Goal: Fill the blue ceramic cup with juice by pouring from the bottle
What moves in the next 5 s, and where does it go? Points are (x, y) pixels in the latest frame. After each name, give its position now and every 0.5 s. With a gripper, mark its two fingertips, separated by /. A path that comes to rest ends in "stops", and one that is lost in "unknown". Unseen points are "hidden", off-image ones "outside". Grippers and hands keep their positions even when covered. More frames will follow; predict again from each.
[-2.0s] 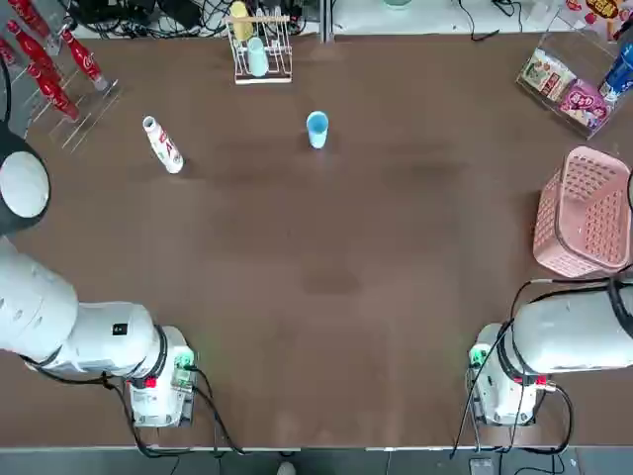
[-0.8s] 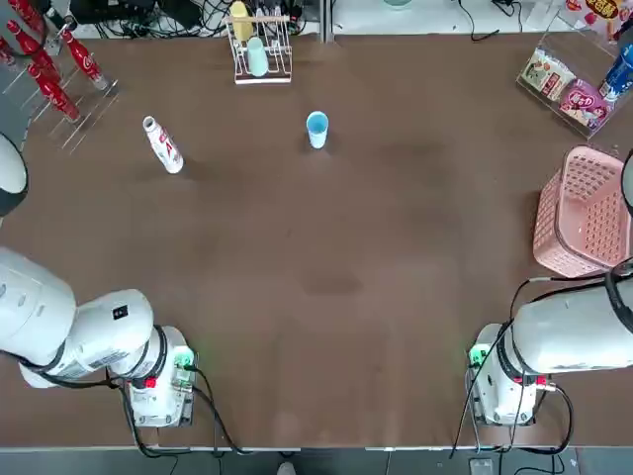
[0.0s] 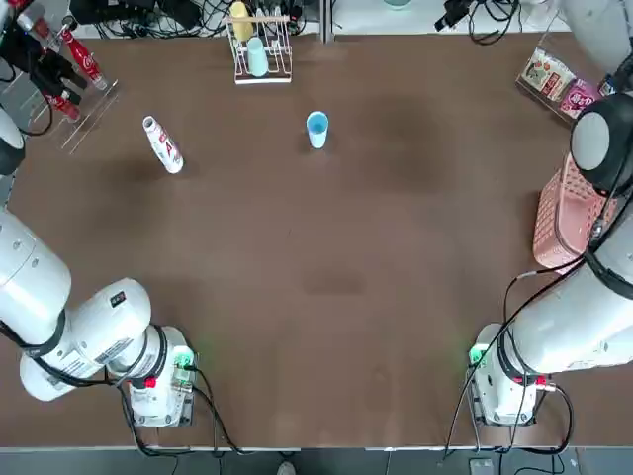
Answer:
white juice bottle with red label: (164, 145) (164, 145) (164, 145) (164, 145) (164, 145) (164, 145) (164, 145) (164, 145) (165, 146) (170, 136) (176, 121)
left gripper: (79, 101)/(86, 85) (85, 116)/(93, 94) (113, 136)/(122, 112) (134, 153)/(142, 127) (144, 157)/(151, 128) (154, 157)/(159, 129) (160, 156)/(167, 130) (166, 156)/(173, 133) (170, 154)/(174, 136) (176, 143)/(180, 127) (182, 128)/(186, 114)
right gripper: (435, 28)/(444, 8) (394, 64)/(400, 39) (368, 103)/(373, 76) (354, 129)/(359, 104) (343, 132)/(348, 106) (335, 137)/(340, 111) (329, 139)/(334, 113) (325, 146)/(329, 119) (321, 150)/(325, 124) (319, 151)/(323, 127) (317, 151)/(321, 129)

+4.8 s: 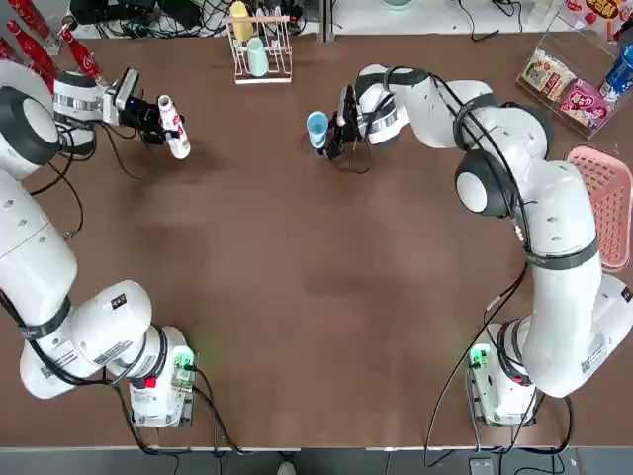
white juice bottle with red label: (174, 128) (180, 111) (200, 100) (225, 90) (249, 89) (264, 96) (272, 104) (277, 104) (281, 105) stops
left gripper: (179, 135)/(184, 120) (186, 119)/(188, 105) (208, 107)/(208, 94) (234, 97)/(231, 83) (259, 97)/(253, 82) (274, 105)/(267, 88) (282, 113)/(275, 95) (286, 114)/(279, 95) (289, 116)/(282, 96) (291, 120)/(285, 98) (290, 125)/(285, 102)

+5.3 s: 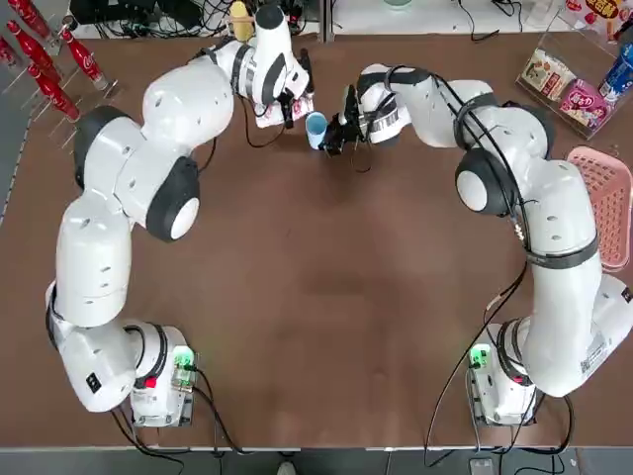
white juice bottle with red label: (284, 111) (283, 112) (284, 112) (285, 113) (286, 115) (283, 108) (265, 93) (236, 91) (205, 99) (180, 107) (177, 117)
left gripper: (290, 128)/(286, 104) (290, 128)/(285, 105) (291, 129)/(286, 105) (292, 129)/(287, 106) (295, 129)/(288, 107) (291, 120)/(284, 100) (274, 104)/(267, 86) (245, 101)/(240, 84) (214, 107)/(212, 92) (188, 114)/(188, 100) (185, 123)/(182, 109)
right gripper: (318, 147)/(321, 130) (318, 147)/(321, 130) (318, 147)/(321, 130) (318, 147)/(321, 130) (318, 147)/(321, 130) (318, 147)/(321, 129) (319, 147)/(323, 127) (320, 145)/(325, 123) (323, 142)/(328, 118) (325, 139)/(331, 114) (329, 138)/(335, 112)

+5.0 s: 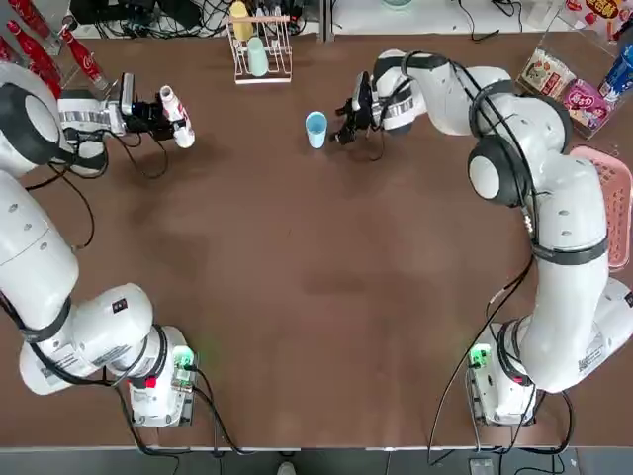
white juice bottle with red label: (177, 117) (182, 132) (181, 138) stops
left gripper: (185, 123)/(182, 109) (189, 137)/(187, 122) (188, 144)/(187, 126) (186, 147)/(187, 122) (182, 151)/(182, 119) (176, 154)/(174, 118) (169, 153)/(167, 118) (158, 148)/(158, 118) (139, 133)/(144, 104) (147, 98)/(148, 73) (172, 69)/(166, 46)
right gripper: (329, 138)/(335, 112) (342, 128)/(346, 101) (350, 120)/(353, 93) (359, 107)/(363, 82) (368, 91)/(375, 67) (377, 72)/(386, 52) (391, 52)/(395, 37) (415, 37)/(418, 20) outside outside outside

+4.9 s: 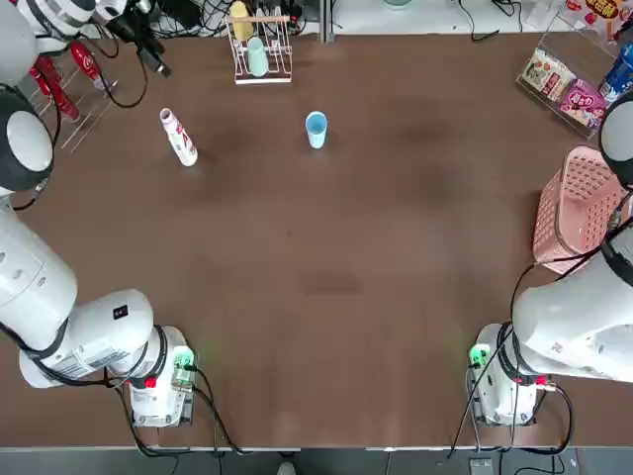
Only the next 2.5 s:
left gripper: (169, 73)/(163, 49) (181, 52)/(175, 32) (182, 41)/(178, 22) outside outside outside

